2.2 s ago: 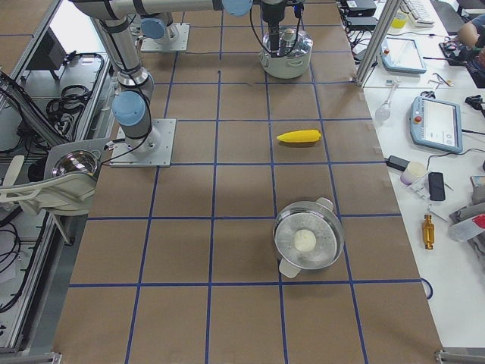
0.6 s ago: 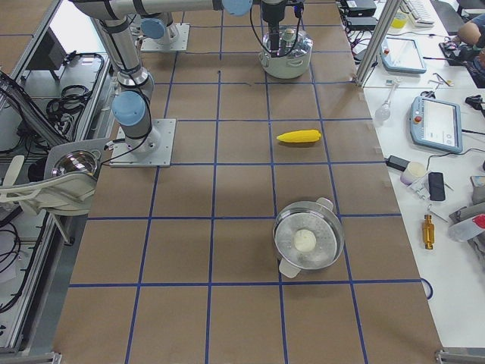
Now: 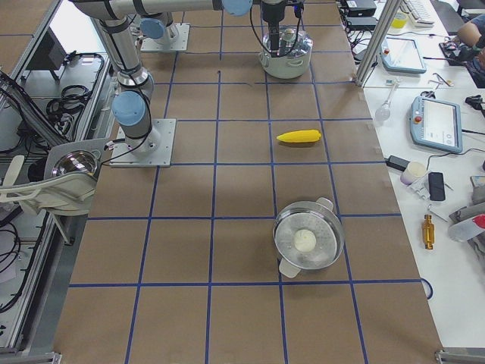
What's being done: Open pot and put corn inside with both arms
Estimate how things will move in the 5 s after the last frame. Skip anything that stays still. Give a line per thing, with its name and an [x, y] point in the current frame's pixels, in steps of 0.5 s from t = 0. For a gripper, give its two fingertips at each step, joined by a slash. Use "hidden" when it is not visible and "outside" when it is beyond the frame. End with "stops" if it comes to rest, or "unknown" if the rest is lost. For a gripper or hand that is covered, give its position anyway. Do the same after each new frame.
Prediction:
glass pot lid: [287, 42] [287, 42] [287, 42] [287, 42] [287, 42] [287, 42] [288, 41] [290, 40] [287, 33] [282, 24] [278, 19]
left gripper: outside outside outside [292, 31]/[291, 25] [292, 34]/[291, 29] [291, 38]/[290, 33] [292, 36]/[291, 32] [293, 35]/[292, 31] [290, 28]/[289, 24] [284, 19]/[283, 15] [279, 15]/[278, 11]

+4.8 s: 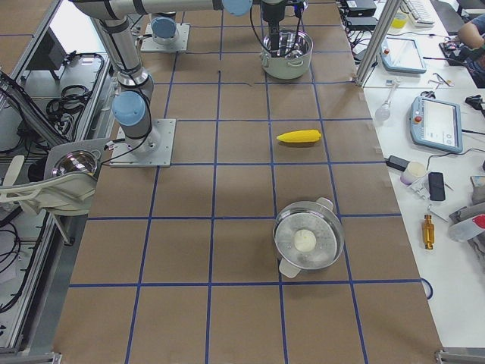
glass pot lid: [280, 19] [275, 20] [270, 21] [269, 22] stops
yellow corn cob: [299, 136] [299, 136] [299, 136] [299, 136] [299, 136] [299, 136] [299, 136] [300, 135] [304, 130] [301, 84] [293, 49]
right gripper: [274, 56]/[274, 50] [275, 58]/[275, 52] [276, 62]/[276, 54] [290, 87]/[290, 79] [304, 113]/[303, 104] [309, 129]/[308, 121] [306, 137]/[305, 128] [305, 140]/[303, 132] [307, 135]/[306, 127] [303, 89]/[302, 82] [295, 53]/[294, 46]
left gripper: [281, 14]/[280, 11] [277, 16]/[276, 12] [272, 17]/[271, 13] [271, 16]/[271, 11] [271, 15]/[270, 10] outside outside outside outside outside outside

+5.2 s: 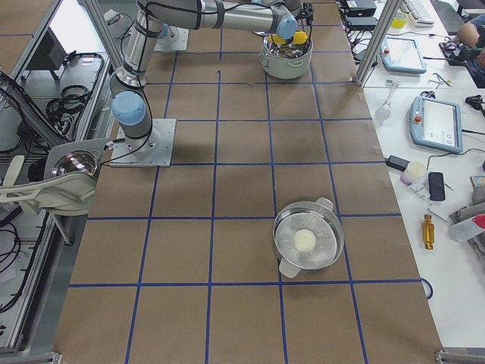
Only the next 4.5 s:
yellow corn cob: [289, 37] [289, 42] [289, 47] [289, 50] stops
right gripper: [292, 42]/[291, 35] [291, 45]/[291, 38] [291, 48]/[290, 41] [290, 51]/[289, 44] [288, 54]/[287, 47] [286, 57]/[286, 49] [283, 58]/[283, 50] [280, 58]/[280, 51] stops

